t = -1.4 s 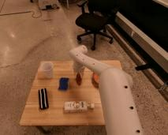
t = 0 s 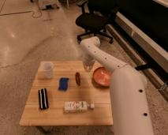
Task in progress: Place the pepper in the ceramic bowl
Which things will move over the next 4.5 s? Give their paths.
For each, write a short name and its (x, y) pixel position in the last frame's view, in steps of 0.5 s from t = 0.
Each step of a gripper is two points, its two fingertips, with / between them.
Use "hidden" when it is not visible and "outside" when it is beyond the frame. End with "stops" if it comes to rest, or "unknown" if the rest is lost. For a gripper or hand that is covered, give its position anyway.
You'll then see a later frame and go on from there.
dark red pepper: (78, 79) (78, 79) (78, 79) (78, 79) (80, 79) (82, 74) (87, 70) (93, 70) (99, 70) (102, 69)
robot's right gripper: (91, 72)/(79, 72) (82, 73)/(70, 74) (81, 77)/(68, 79) (84, 79)/(72, 80) (82, 79)/(76, 80) (81, 73)/(80, 73) (87, 71)/(84, 71) (95, 71)/(89, 71) (101, 71)/(95, 70) (107, 71)/(94, 68)

